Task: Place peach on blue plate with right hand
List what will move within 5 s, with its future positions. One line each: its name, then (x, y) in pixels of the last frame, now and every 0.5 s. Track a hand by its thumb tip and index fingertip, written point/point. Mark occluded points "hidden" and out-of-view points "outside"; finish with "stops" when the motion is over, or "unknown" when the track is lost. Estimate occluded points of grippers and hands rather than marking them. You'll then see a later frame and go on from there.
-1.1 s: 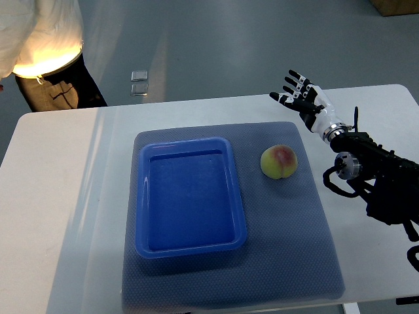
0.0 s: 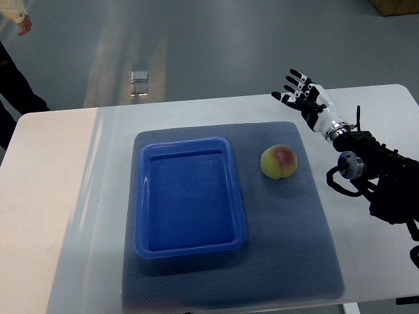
yellow-red peach: (279, 162) (279, 162) (279, 162) (279, 162) (279, 162) (280, 161) (260, 154) (207, 143) (185, 168) (185, 177) (185, 177)
right hand (black and white robot hand): (272, 94)/(291, 70) (269, 102)/(280, 74) (263, 123)/(256, 84) (268, 148)/(245, 107) (282, 172)/(252, 136) (286, 174)/(259, 145) (266, 168)/(243, 143) (215, 157)/(190, 130) (195, 181)/(166, 155) (208, 169)/(178, 133) (225, 105)/(222, 61)
hand (human hand) on the left: (30, 28)/(19, 35) (7, 4)/(1, 8) outside outside outside outside outside outside outside outside outside

